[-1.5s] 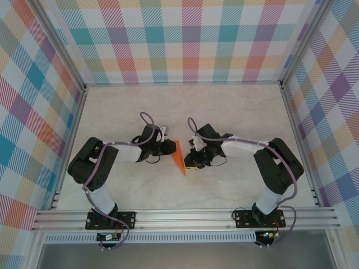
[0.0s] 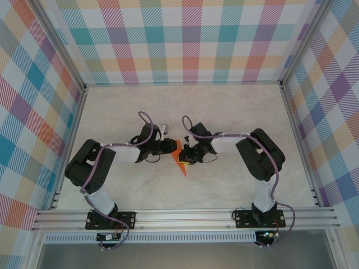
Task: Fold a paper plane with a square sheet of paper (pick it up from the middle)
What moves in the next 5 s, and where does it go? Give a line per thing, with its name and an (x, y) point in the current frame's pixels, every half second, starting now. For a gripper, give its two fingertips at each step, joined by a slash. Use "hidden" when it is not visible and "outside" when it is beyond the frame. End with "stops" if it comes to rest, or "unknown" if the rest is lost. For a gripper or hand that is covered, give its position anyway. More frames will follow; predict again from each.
robot's left gripper: (174, 146)/(177, 146) (174, 148)/(177, 148) (174, 148)/(176, 147) (164, 138)/(166, 137) (167, 134)/(170, 133) (173, 147)/(175, 146) (171, 144)/(174, 143) (165, 152)/(172, 149) (167, 160)/(171, 158) (166, 162)/(168, 161) (165, 162)/(167, 162)
robot's right gripper: (180, 162)/(181, 162) (180, 162)/(182, 163) (181, 163)/(182, 163) (181, 163)/(182, 163) (182, 161)/(184, 162) (180, 152)/(182, 153) (184, 156)/(190, 156) (185, 149)/(198, 150) (183, 151)/(197, 151) (175, 163)/(186, 161) (177, 164)/(185, 162)

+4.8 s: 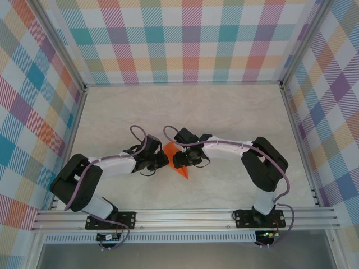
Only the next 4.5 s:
orange folded paper plane: (176, 157) (176, 157) (178, 152) (183, 142) (188, 133) stops
robot's left gripper: (165, 162)/(167, 162) (165, 163)/(167, 162) (158, 160)/(163, 157) (150, 161)/(158, 158) (149, 162)/(157, 159) (143, 155)/(153, 152) (113, 139)/(133, 131) (102, 141)/(122, 135) (112, 136)/(131, 134) (114, 133)/(132, 131)
robot's right gripper: (177, 165)/(187, 162) (176, 166)/(183, 164) (184, 160)/(185, 159) (188, 135)/(190, 135) (188, 138)/(190, 138) (185, 130)/(195, 129) (225, 115)/(247, 118) (245, 133)/(265, 136) (238, 128)/(257, 128) (238, 129)/(257, 129)

